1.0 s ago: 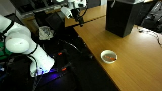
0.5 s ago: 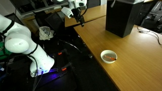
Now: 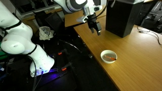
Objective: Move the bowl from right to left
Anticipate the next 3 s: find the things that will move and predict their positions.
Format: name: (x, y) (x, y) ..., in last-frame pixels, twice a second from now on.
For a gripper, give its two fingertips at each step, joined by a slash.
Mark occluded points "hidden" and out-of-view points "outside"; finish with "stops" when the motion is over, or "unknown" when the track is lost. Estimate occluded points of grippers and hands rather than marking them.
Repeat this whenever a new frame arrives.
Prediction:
white bowl: (109, 57) (109, 57) (109, 56) (108, 56) (106, 52) (100, 42) (95, 40)
orange marker: (110, 58) (110, 58) (110, 58) (110, 57) (108, 53) (101, 43) (96, 40)
gripper: (99, 35)/(93, 33) (106, 46)/(101, 44) (107, 51)/(102, 49) (105, 54)/(104, 53) (104, 52)/(104, 51) (97, 38)/(96, 38) (92, 38)/(91, 37)

